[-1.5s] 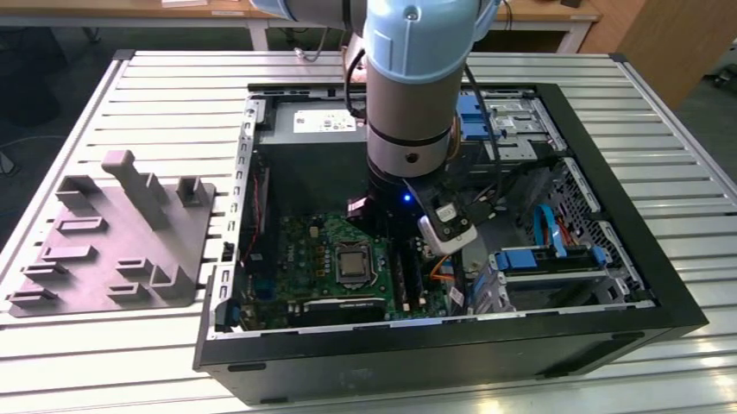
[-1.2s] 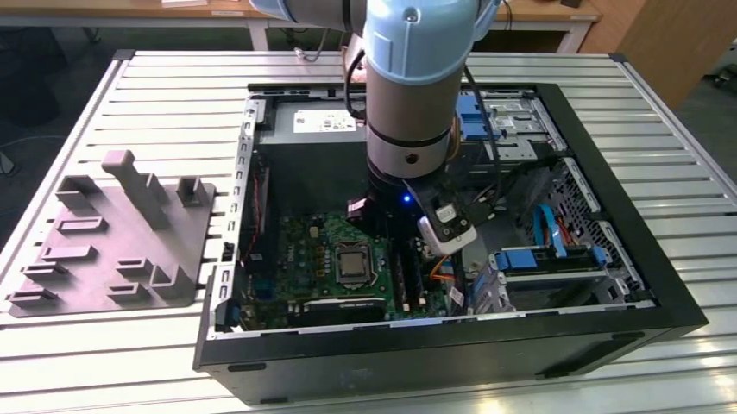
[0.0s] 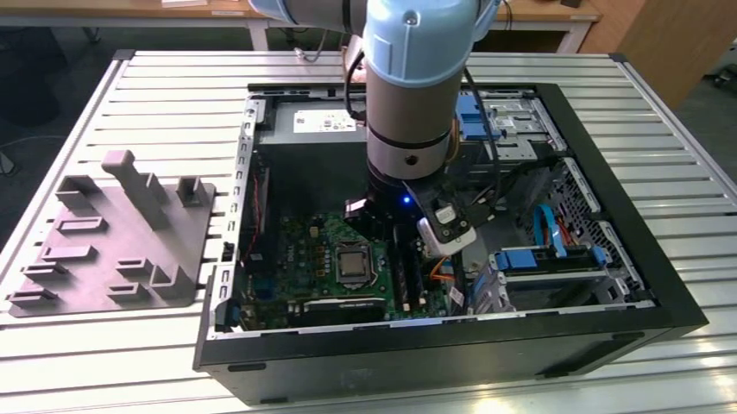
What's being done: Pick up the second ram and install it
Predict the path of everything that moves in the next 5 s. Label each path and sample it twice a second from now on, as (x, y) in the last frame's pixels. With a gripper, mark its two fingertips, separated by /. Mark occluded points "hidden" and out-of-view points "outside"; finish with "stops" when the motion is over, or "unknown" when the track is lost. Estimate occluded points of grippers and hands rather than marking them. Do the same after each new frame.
gripper: (406, 253)/(393, 254) (406, 250)/(394, 250) (408, 243)/(395, 243) (409, 240)/(396, 241) (408, 240)/(396, 241) (402, 240)/(402, 240) stops

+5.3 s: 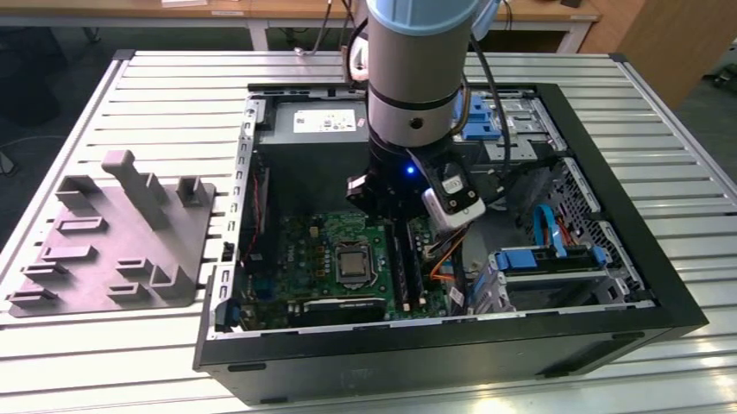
gripper: (402, 236)/(401, 236) (401, 229)/(400, 229) (400, 224)/(399, 224) stops

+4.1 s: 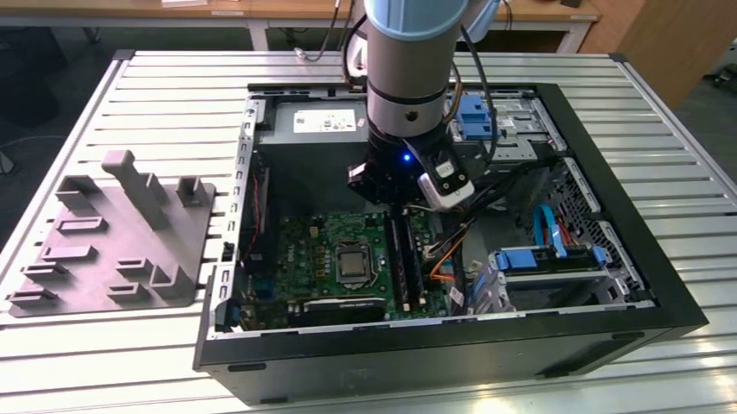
gripper: (398, 218)/(398, 218) (398, 218)/(398, 218) (398, 219)/(397, 219) (398, 220)/(397, 220) (398, 220)/(397, 220) (398, 220)/(397, 220) (398, 216)/(398, 216) (399, 214)/(398, 214) (399, 218)/(399, 218) (401, 226)/(400, 226) (402, 236)/(402, 236)

